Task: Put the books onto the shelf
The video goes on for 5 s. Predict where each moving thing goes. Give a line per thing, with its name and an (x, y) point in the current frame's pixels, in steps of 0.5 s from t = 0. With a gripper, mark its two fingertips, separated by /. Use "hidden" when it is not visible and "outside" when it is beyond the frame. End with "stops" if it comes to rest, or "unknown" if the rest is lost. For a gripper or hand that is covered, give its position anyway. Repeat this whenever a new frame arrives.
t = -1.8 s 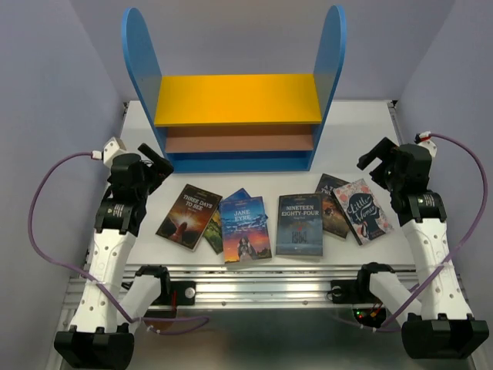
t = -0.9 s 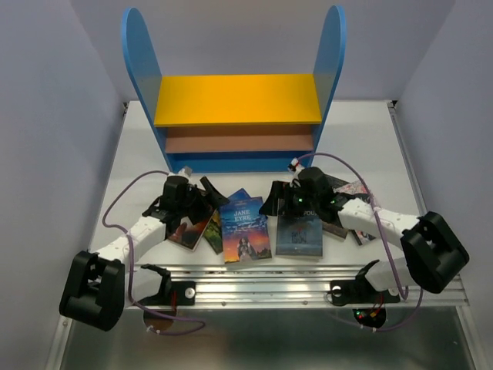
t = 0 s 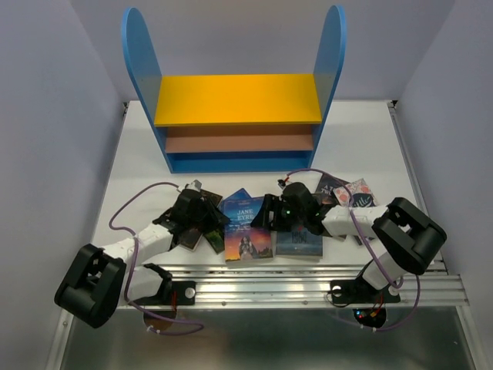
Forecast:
Jane Eyre book: (247, 229) (247, 226) (247, 223) (249, 211) (253, 189) (246, 191) (227, 161) (189, 87) (174, 75) (164, 73) (159, 74)
robot's left gripper: (224, 224)/(229, 221) (225, 222)/(230, 219) (227, 221)/(232, 218) (228, 205)/(245, 199) (230, 188)/(245, 197) (240, 198)/(241, 201) (218, 169)/(225, 170) (182, 100)/(192, 101) (173, 84)/(182, 85) (160, 83)/(169, 83) (155, 86)/(163, 85)
robot's right gripper: (249, 226)/(263, 228) (254, 227)/(262, 228) (252, 224)/(255, 225) (255, 210)/(260, 209) (262, 187)/(266, 184) (259, 194)/(262, 190) (276, 157)/(301, 153) (293, 151)/(322, 152) (279, 156)/(308, 155) (272, 155)/(300, 153) (270, 157)/(298, 154)

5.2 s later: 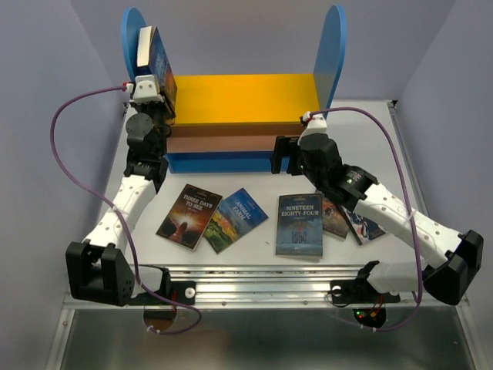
robot's left gripper: (153, 87)/(163, 86) (140, 84)/(163, 81) (114, 87)/(148, 79) (169, 65)/(199, 66) (173, 73)/(201, 66) (170, 72)/(198, 67) (177, 98)/(204, 96) (175, 104)/(202, 102) (180, 100)/(207, 99) (185, 86)/(213, 89) (169, 116)/(197, 126)

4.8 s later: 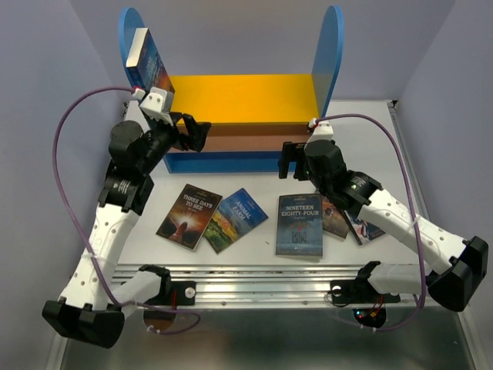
Nineteen Eighty-Four book: (300, 225) (300, 225) (300, 225) (300, 225) (300, 225) (300, 225) (300, 225) (299, 224) (297, 223) (296, 207) (292, 184)
robot's left gripper: (182, 113)/(209, 122) (164, 116)/(189, 126) (154, 102)/(177, 115) (150, 102)/(174, 115) (144, 107)/(169, 111) (214, 188)/(231, 186) (254, 213)/(271, 211) (271, 223)/(289, 223) (278, 223)/(291, 223) (278, 219)/(293, 219) (278, 180)/(291, 182)
robot's right gripper: (281, 161)/(309, 159) (277, 160)/(304, 158) (272, 159)/(300, 156) (272, 158)/(300, 155) (275, 165)/(302, 162) (298, 200)/(324, 204) (304, 223)/(328, 231) (300, 226)/(321, 236) (302, 230)/(310, 235) (301, 220)/(304, 221) (300, 183)/(303, 183)

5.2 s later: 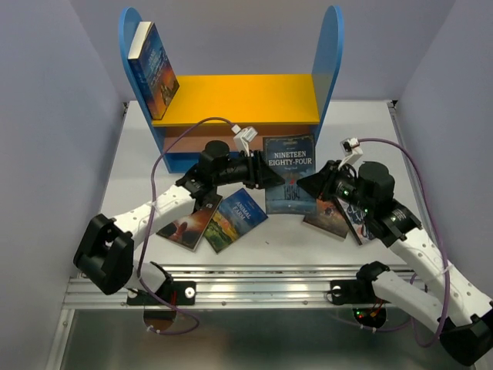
Nineteen Eighty-Four book: (290, 175) (254, 127) (211, 76) (184, 68) (169, 68) (163, 69) (163, 69) stops
robot's left gripper: (279, 179)/(285, 181) (258, 163)/(261, 164) (208, 93)/(214, 94) (182, 80)/(187, 81) (165, 82)/(170, 82) (157, 83)/(163, 82) (154, 85)/(165, 83) (154, 90)/(169, 87) (149, 94)/(176, 85) (119, 95)/(147, 80) (195, 77)/(223, 73)
robot's right gripper: (296, 181)/(299, 181) (292, 164)/(313, 164) (298, 162)/(322, 163) (297, 158)/(322, 159) (297, 158)/(322, 159) (299, 156)/(325, 158) (300, 156)/(326, 158) (301, 156)/(326, 158) (299, 159)/(325, 160) stops

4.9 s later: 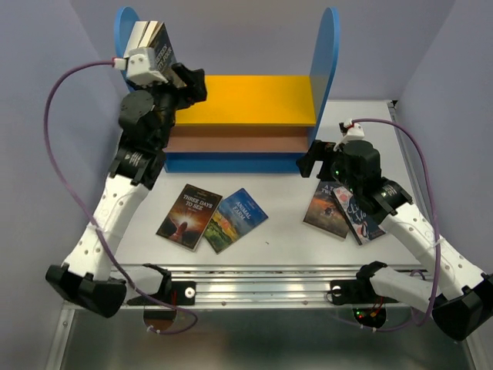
floral Little Women book: (362, 211) (362, 211) (362, 211) (362, 211) (362, 211) (362, 211) (361, 211) (358, 212) (348, 215) (334, 224) (325, 229)
robot's left gripper: (172, 77)/(201, 70) (185, 71)/(212, 62) (164, 73)/(191, 63) (174, 74)/(201, 65) (191, 76)/(220, 70) (214, 154)/(237, 152) (245, 193)/(263, 193) (293, 198)/(311, 202) (298, 207)/(315, 211) (300, 212)/(318, 216) (297, 217)/(314, 219)
robot's right gripper: (298, 160)/(324, 161) (300, 159)/(325, 160) (301, 159)/(327, 160) (298, 163)/(324, 162) (306, 184)/(332, 182) (315, 202)/(342, 207) (363, 190)/(381, 210) (366, 182)/(379, 202) (353, 186)/(364, 204) (331, 200)/(345, 216) (326, 206)/(339, 221)

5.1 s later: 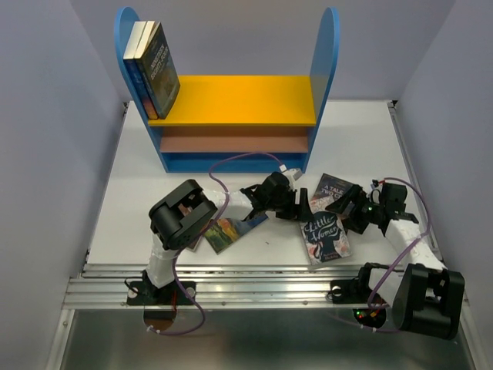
floral Little Women book: (324, 230) (317, 228) (311, 227) (292, 213) (268, 160) (223, 86) (189, 68) (177, 72) (169, 74) stops
robot's left gripper: (298, 217)/(314, 219) (301, 213)/(311, 214) (301, 211)/(305, 211) (287, 203)/(292, 204) (259, 154)/(265, 156) (217, 93)/(226, 94) (181, 64)/(189, 64) (171, 68)/(179, 67) (159, 72)/(167, 71) (150, 75)/(165, 72) (149, 78)/(166, 73)
robot's right gripper: (325, 208)/(337, 222) (322, 214)/(331, 224) (317, 214)/(326, 224) (314, 208)/(326, 222) (323, 191)/(340, 202) (327, 185)/(345, 195) (327, 186)/(346, 196) (327, 186)/(346, 197) stops

